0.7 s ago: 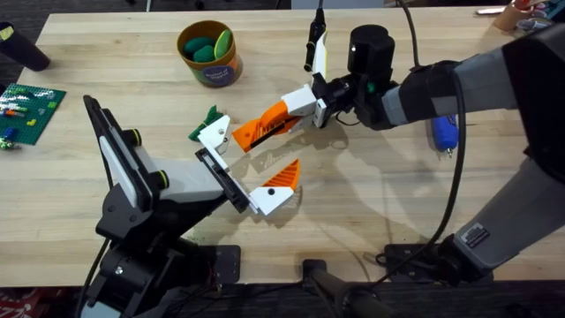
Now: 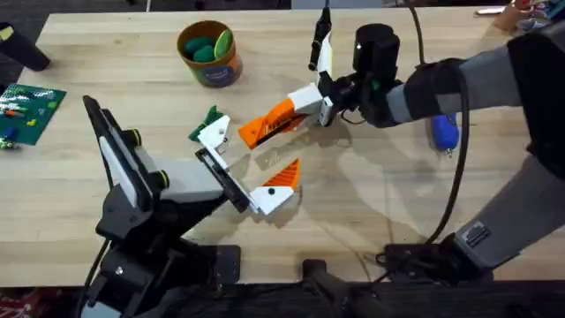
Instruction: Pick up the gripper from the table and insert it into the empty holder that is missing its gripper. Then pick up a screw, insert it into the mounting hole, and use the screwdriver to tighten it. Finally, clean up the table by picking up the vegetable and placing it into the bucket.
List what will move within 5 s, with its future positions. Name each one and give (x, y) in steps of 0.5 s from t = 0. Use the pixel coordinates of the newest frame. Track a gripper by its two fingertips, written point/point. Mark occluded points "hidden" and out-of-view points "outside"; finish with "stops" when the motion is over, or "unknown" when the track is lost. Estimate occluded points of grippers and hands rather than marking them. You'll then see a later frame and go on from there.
orange gripper finger: (261, 129) (257, 129) (252, 130) (247, 136) (245, 133) (239, 130) (235, 131) (233, 131) (233, 131) (235, 131) (238, 132)
robot's right gripper: (271, 122)/(271, 122) (269, 122)/(269, 122) (262, 123)/(262, 123) (257, 125)/(257, 125) (256, 123)/(256, 123) (249, 116)/(249, 116) (238, 122)/(238, 122) (234, 121)/(234, 121) (234, 121)/(234, 121) (226, 116)/(236, 128) (233, 100)/(246, 120)

